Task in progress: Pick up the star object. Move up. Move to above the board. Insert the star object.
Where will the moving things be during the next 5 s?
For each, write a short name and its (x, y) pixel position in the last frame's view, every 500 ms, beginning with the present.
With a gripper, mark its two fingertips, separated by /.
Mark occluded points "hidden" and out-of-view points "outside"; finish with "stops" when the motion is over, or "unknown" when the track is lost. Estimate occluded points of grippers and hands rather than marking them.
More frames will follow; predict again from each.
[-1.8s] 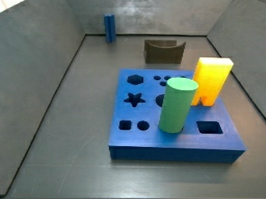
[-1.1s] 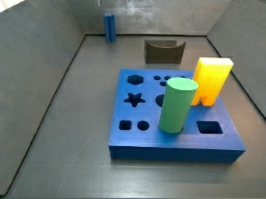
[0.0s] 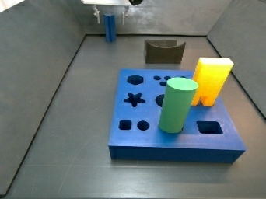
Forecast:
blue star peg: (110, 28) (111, 28) (111, 28) (110, 28) (110, 20) (110, 11) (111, 2) hidden hidden hidden hidden
gripper: (122, 24)/(102, 23) (116, 24)/(107, 23) (117, 24)/(108, 23) (116, 24)/(107, 23) (115, 18)/(105, 18) (116, 5)/(106, 4) outside outside outside outside outside

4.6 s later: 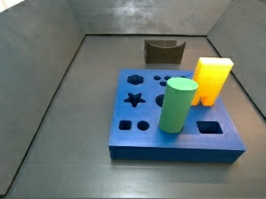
blue star peg: hidden hidden (128, 0) (129, 1) (138, 30) (141, 50) (141, 63) (140, 77) (142, 78) (140, 79) (140, 79)
gripper: outside outside outside outside (153, 18)/(130, 15) (155, 58)/(135, 55) (151, 66)/(133, 62) (153, 72)/(135, 67) (155, 73)/(138, 68) (154, 75)/(136, 70) (154, 76)/(137, 70)

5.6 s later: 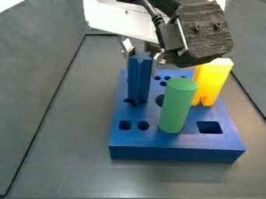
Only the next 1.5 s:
blue star peg: (139, 78) (139, 78) (134, 79) (135, 87)
gripper: (152, 75)/(134, 70) (152, 75)/(134, 70) (147, 75)/(129, 71) (148, 84)/(130, 80)

